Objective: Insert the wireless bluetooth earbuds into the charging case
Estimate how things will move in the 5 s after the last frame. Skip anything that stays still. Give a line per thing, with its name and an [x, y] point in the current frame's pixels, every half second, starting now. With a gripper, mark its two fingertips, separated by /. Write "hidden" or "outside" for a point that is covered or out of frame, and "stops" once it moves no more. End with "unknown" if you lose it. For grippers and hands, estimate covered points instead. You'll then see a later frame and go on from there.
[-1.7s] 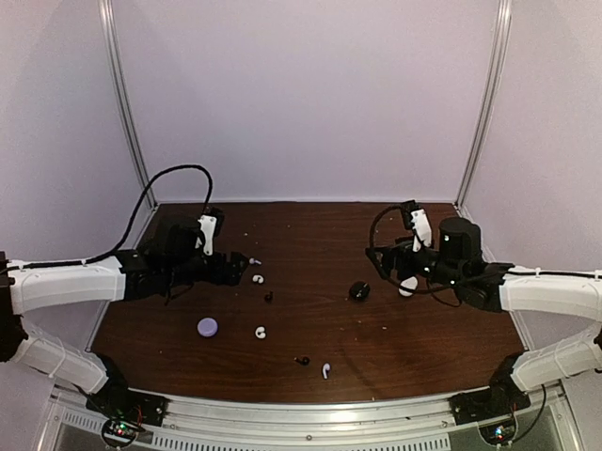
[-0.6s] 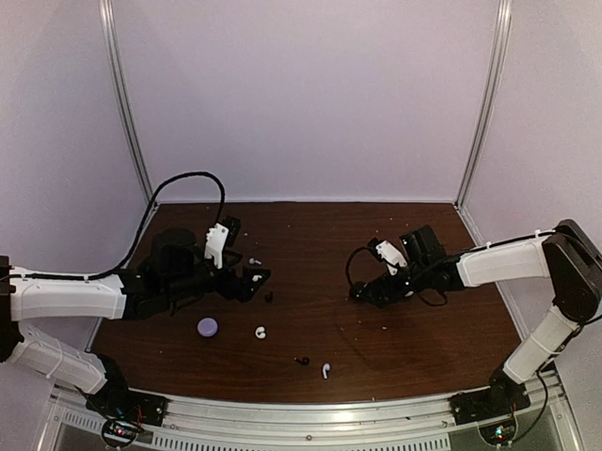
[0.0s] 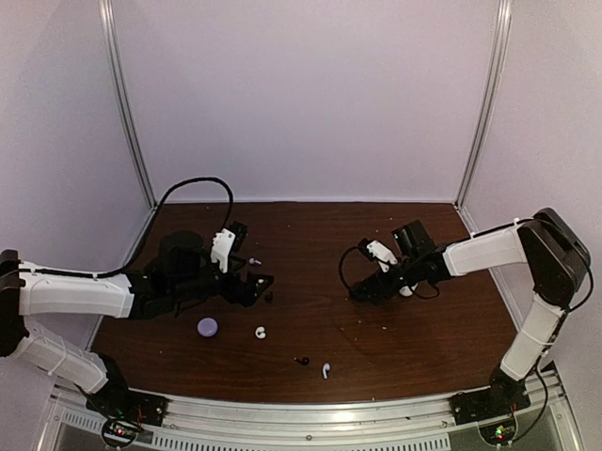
black charging case: [359, 291] [359, 292] [355, 296] [346, 308] [337, 320] [329, 331] [326, 335] [326, 335] [314, 305] [297, 272] [290, 261]
robot's left gripper: [246, 263]/[273, 280] [247, 262]/[273, 280] [233, 259]/[260, 279] [252, 271]/[273, 309] [297, 292]/[305, 334] [316, 319]/[315, 350] [330, 330]/[328, 349] [329, 331]/[328, 343] [314, 308]/[315, 321] [287, 262]/[290, 276] [281, 253]/[283, 268]
robot's right gripper: [357, 294]/[377, 279] [354, 297]/[370, 285] [353, 295]/[365, 286] [338, 295]/[348, 289] [335, 317]/[342, 311] [329, 339]/[335, 333] [326, 341]/[332, 336] [326, 342]/[334, 334] [341, 294]/[347, 269] [359, 276]/[359, 241] [314, 300]/[314, 259]

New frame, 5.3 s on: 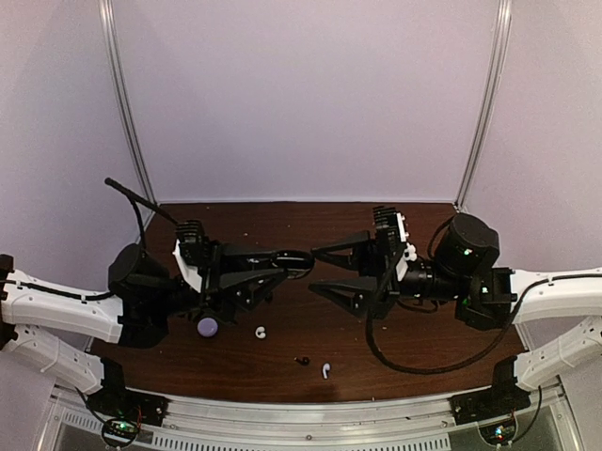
black charging case: [293, 263] [297, 262] [299, 264] [312, 272] [327, 293] [329, 310] [330, 314] [329, 313] [330, 311] [332, 305] [333, 300]
robot's left gripper: [284, 255]/[284, 270] [288, 256]/[288, 271] [287, 255]/[288, 270] [282, 242]/[289, 276] [300, 277]/[304, 303] [317, 289]/[319, 314] [323, 298]/[324, 321] [324, 305]/[324, 320] [324, 308]/[324, 319] [324, 296]/[324, 309] [326, 294]/[326, 307]
robot's right gripper: [310, 284]/[311, 253] [302, 276]/[303, 252] [298, 274]/[299, 260] [315, 277]/[317, 264] [335, 304]/[337, 293] [334, 320]/[336, 309] [333, 321]/[335, 311] [333, 322]/[335, 311] [333, 320]/[335, 309] [332, 323]/[336, 302] [329, 315]/[331, 298]

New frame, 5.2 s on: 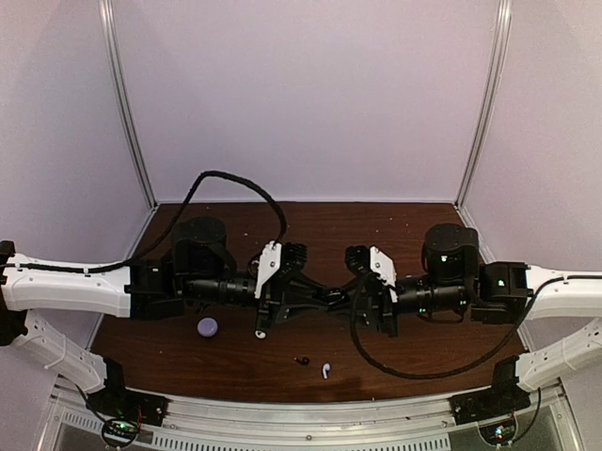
black charging case: [333, 299] [333, 298] [333, 298] [333, 298] [333, 298] [339, 299] [350, 297] [358, 294] [360, 293] stops
robot's left gripper: [326, 293]/[327, 305] [327, 293]/[327, 305] [325, 285]/[326, 313] [322, 277]/[326, 301] [314, 261]/[321, 284] [288, 245]/[299, 266] [272, 285]/[280, 300] [291, 331]/[297, 345] [291, 360]/[292, 365] [303, 346]/[304, 349] [302, 335]/[308, 349]
robot's right gripper: [328, 312]/[330, 297] [329, 312]/[331, 297] [330, 311]/[331, 299] [331, 313]/[333, 301] [333, 318]/[333, 307] [338, 322]/[338, 311] [348, 318]/[349, 307] [356, 316]/[357, 306] [357, 314]/[358, 304] stops

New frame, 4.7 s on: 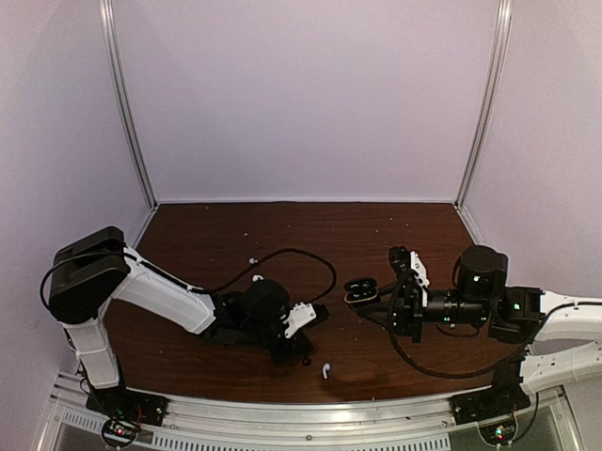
black charging case: [362, 291] [363, 290] [363, 289] [363, 293] [361, 304] [363, 309] [364, 314] [365, 313] [365, 313] [363, 315] [357, 321]
black earbud: [306, 360] [306, 360] [307, 360] [302, 351] [300, 348] [300, 348] [300, 348] [300, 348] [300, 348] [299, 344] [301, 331]
robot's left gripper: [309, 345]/[311, 350] [298, 328]/[306, 348] [298, 347]/[310, 369] [283, 335]/[294, 350] [279, 334]/[284, 352] [291, 339]/[293, 354] [295, 339]/[296, 353] [295, 340]/[296, 351] [297, 338]/[298, 351] [298, 341]/[299, 347] [299, 325]/[300, 333]
robot's right gripper: [358, 312]/[360, 302] [359, 311]/[360, 302] [360, 310]/[362, 301] [360, 312]/[362, 303] [359, 325]/[360, 315] [360, 326]/[360, 316] [360, 334]/[361, 323] [362, 333]/[362, 320] [362, 333]/[362, 321] [361, 334]/[361, 322] [357, 340]/[357, 329]

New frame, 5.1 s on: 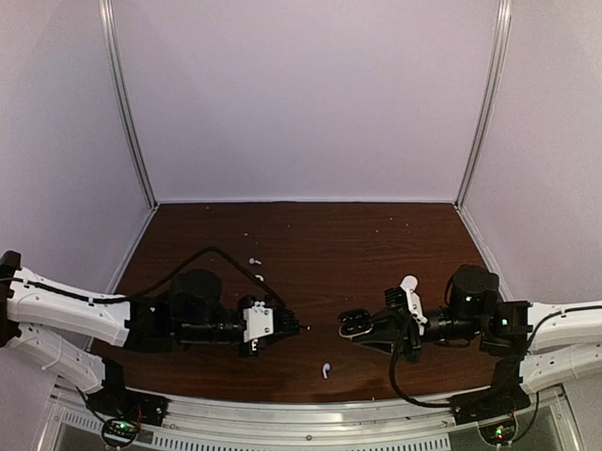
black charging case: [356, 323] [349, 329] [340, 340] [333, 348] [326, 354] [322, 359] [320, 359] [319, 360] [317, 361] [316, 363] [321, 359]
black earbud: [302, 327] [307, 331] [315, 343] [319, 350] [320, 355] [320, 357] [320, 358] hidden hidden hidden hidden
robot's left gripper: [297, 323]/[297, 331] [301, 329]/[300, 339] [312, 339]/[310, 349] [313, 349]/[311, 359] [316, 353]/[313, 361] [317, 353]/[313, 361] [320, 350]/[317, 358] [320, 351]/[316, 359] [320, 355]/[316, 363] [326, 360]/[321, 370] [332, 352]/[321, 374]
robot's right gripper: [354, 343]/[353, 331] [348, 348]/[347, 336] [343, 360]/[341, 349] [333, 367]/[330, 354] [327, 371]/[324, 359] [326, 378]/[323, 367] [325, 379]/[321, 368] [323, 381]/[320, 371] [322, 383]/[320, 373] stops

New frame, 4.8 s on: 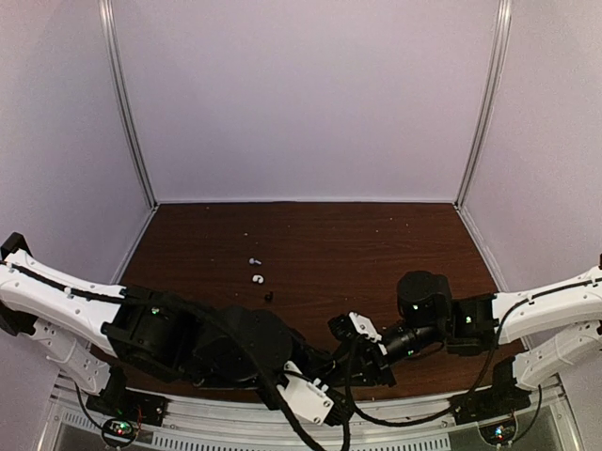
black charging case: [319, 365] [323, 349] [330, 331] [341, 306] [358, 285] [365, 281] [370, 279] stops
black earbud: hidden hidden [324, 338] [336, 311] [350, 288] [357, 285] [362, 283] stops
robot's left gripper: [330, 358]/[323, 373] [331, 349]/[321, 372] [310, 319]/[306, 350] [247, 246]/[260, 263] [241, 279]/[253, 286] [257, 298]/[268, 304] [264, 295]/[273, 299] [263, 294]/[270, 297] [260, 294]/[268, 299] [262, 293]/[269, 298] [267, 291]/[272, 295]
robot's right gripper: [323, 386]/[319, 375] [325, 383]/[321, 372] [329, 350]/[327, 339] [341, 322]/[341, 313] [352, 305]/[354, 297] [361, 298]/[364, 290] [363, 298]/[366, 290] stops

